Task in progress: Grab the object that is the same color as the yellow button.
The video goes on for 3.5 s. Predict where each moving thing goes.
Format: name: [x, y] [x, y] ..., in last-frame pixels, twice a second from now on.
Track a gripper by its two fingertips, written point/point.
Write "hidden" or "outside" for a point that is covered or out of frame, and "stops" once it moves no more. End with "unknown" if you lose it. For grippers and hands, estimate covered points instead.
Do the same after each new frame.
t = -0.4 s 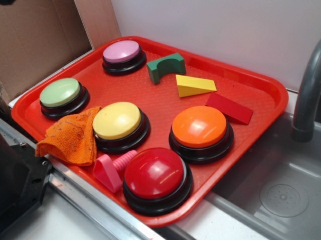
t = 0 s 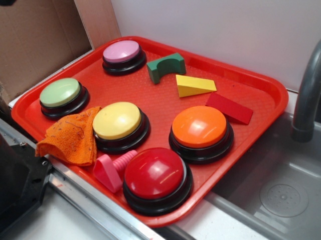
yellow wedge block: [194, 86] [194, 86] [194, 86] [194, 86] [195, 86] [195, 86] [186, 76] [166, 56]
robot's right gripper: outside/[10, 4] [46, 4]/[69, 17] [129, 27]/[152, 46] [159, 52]/[179, 72] [177, 68]/[194, 86] [182, 80]/[197, 99] [181, 83]/[193, 98] [147, 47]/[163, 57]

